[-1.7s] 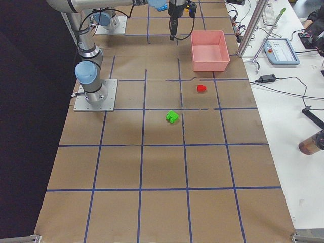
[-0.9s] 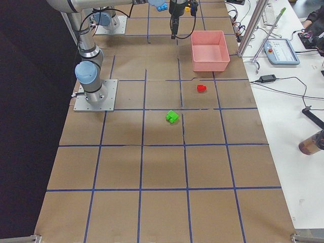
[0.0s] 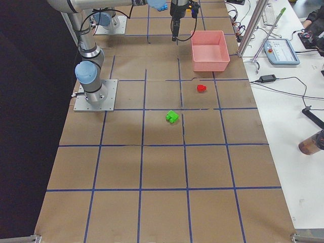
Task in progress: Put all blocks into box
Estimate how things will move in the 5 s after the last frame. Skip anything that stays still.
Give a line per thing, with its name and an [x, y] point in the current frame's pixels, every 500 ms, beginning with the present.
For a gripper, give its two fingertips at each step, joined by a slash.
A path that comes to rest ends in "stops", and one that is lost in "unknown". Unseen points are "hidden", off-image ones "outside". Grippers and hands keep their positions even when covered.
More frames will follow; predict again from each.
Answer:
green block: [172, 116] [172, 116] [172, 116] [172, 116] [172, 116] [172, 116] [172, 116] [172, 117] [172, 117] [174, 116] [181, 102]
robot's left gripper: outside outside outside outside outside/[166, 1] [162, 2]/[167, 6] [163, 4]/[168, 8] [162, 5]/[166, 9] stops
robot's right gripper: [175, 32]/[174, 42] [176, 44]/[180, 56] [177, 68]/[186, 81] [178, 94]/[190, 105] [171, 104]/[181, 115] [165, 109]/[175, 118] [166, 112]/[176, 121] [166, 113]/[176, 122] [166, 115]/[175, 123] [169, 115]/[176, 121] [178, 105]/[185, 113]

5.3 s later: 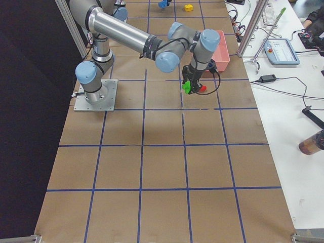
green block: [188, 87] [189, 69] [190, 51] [190, 49] [190, 49] [191, 49] [198, 46] [203, 44] [203, 49] [204, 52] [204, 52]
blue block: [164, 4] hidden hidden hidden hidden [216, 50] stops
robot's left gripper: [164, 5]/[168, 8] [175, 5]/[180, 7] [190, 12]/[197, 11] [208, 23]/[216, 21] [212, 34]/[224, 31] [207, 30]/[218, 27] [201, 13]/[209, 14] [195, 0]/[200, 4] [191, 3]/[195, 7] [187, 5]/[191, 10] [186, 6]/[190, 11]
robot's right gripper: [184, 86]/[189, 95] [188, 60]/[190, 69] [187, 46]/[188, 54] [188, 45]/[188, 53] [188, 45]/[189, 53] [189, 45]/[190, 53] [196, 43]/[197, 50] [204, 39]/[205, 45] [204, 41]/[206, 48] [207, 38]/[208, 47] [204, 35]/[206, 45]

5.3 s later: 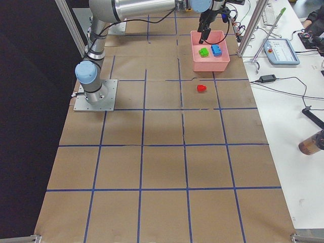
red block: [201, 88] [201, 88] [201, 88] [201, 88] [201, 88] [201, 88] [202, 88] [202, 82] [203, 70] [205, 60] [206, 55]
yellow block: [188, 8] hidden hidden [205, 12] [206, 27] [206, 42] [207, 44] [207, 44] hidden hidden hidden
robot's left gripper: [186, 7]/[189, 11] [188, 7]/[190, 10] [196, 3]/[199, 6] [205, 13]/[207, 16] [209, 26]/[209, 30] [209, 30]/[209, 36] [205, 23]/[205, 31] [195, 6]/[195, 14] outside/[179, 1] outside outside
robot's right gripper: [199, 33]/[200, 44] [199, 46]/[199, 56] [201, 64]/[202, 75] [205, 76]/[207, 86] [205, 82]/[207, 92] [204, 86]/[205, 93] [204, 88]/[204, 92] [207, 84]/[207, 88] [208, 70]/[209, 74] [208, 55]/[209, 58] [210, 43]/[210, 46]

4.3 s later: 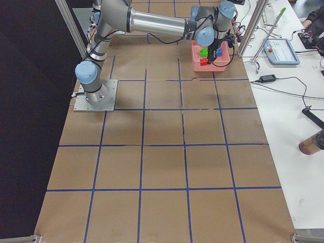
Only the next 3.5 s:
red block: [204, 62] [205, 57] [207, 53] hidden hidden hidden hidden hidden
robot's right gripper: [208, 61]/[209, 64] [209, 45]/[209, 48] [211, 47]/[211, 50] [211, 47]/[212, 54] [206, 39]/[207, 48] [192, 36]/[193, 46] [174, 33]/[173, 44] [171, 31]/[169, 41]

